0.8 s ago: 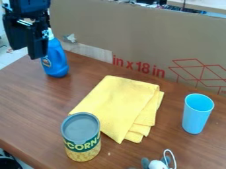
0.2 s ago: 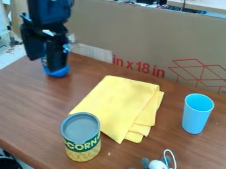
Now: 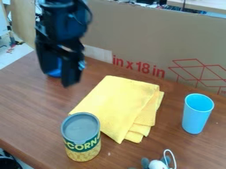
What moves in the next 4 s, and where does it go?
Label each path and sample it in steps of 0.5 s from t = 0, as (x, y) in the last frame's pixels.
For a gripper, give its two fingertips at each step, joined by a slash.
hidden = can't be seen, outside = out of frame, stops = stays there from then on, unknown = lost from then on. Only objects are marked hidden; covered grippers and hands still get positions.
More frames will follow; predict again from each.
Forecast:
corn can: (81, 137) (81, 137) (81, 137) (72, 131) (62, 124) (41, 114) (17, 105) (11, 103) (10, 103)
black robot gripper: (50, 72)/(71, 85) (87, 97)/(110, 114) (99, 125)/(123, 142) (89, 129)/(111, 144) (78, 133)/(99, 147) (56, 125)/(75, 136) (28, 107)/(47, 115) (13, 91)/(32, 99) (5, 74)/(24, 85)

